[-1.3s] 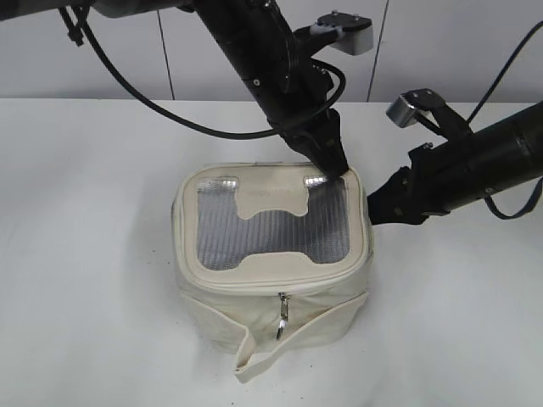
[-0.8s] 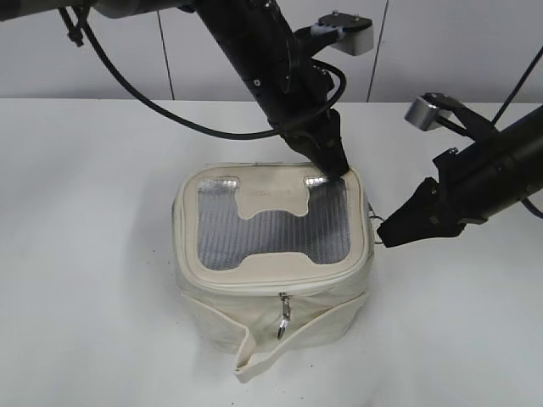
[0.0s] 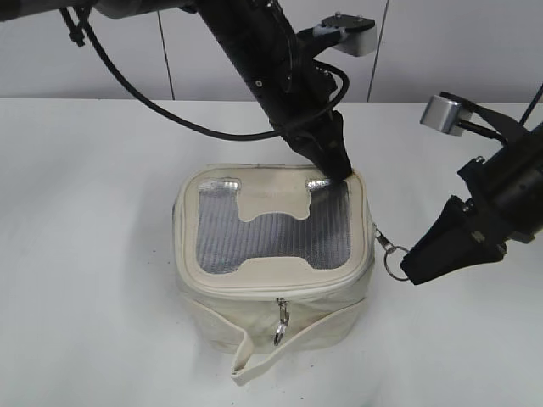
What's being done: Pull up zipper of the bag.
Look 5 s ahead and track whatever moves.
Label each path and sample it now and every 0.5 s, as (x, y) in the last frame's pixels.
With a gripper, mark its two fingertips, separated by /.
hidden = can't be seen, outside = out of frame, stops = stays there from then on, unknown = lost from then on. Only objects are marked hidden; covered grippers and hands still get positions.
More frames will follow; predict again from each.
metal zipper pull with ring: (393, 255) (347, 305) (291, 320) (278, 327) (276, 321) (280, 318) stops
robot's left gripper: (337, 172)/(340, 175) (338, 173)/(341, 176) (337, 175)/(340, 178) (337, 174)/(340, 177) (327, 135)/(341, 146) (220, 54)/(241, 66) outside/(47, 0) outside outside stops
robot's right gripper: (409, 275)/(409, 275) (367, 342)/(367, 342) (245, 335)/(245, 334) (252, 334)/(265, 318) (329, 272)/(376, 240) (436, 221)/(495, 196) outside outside outside outside outside

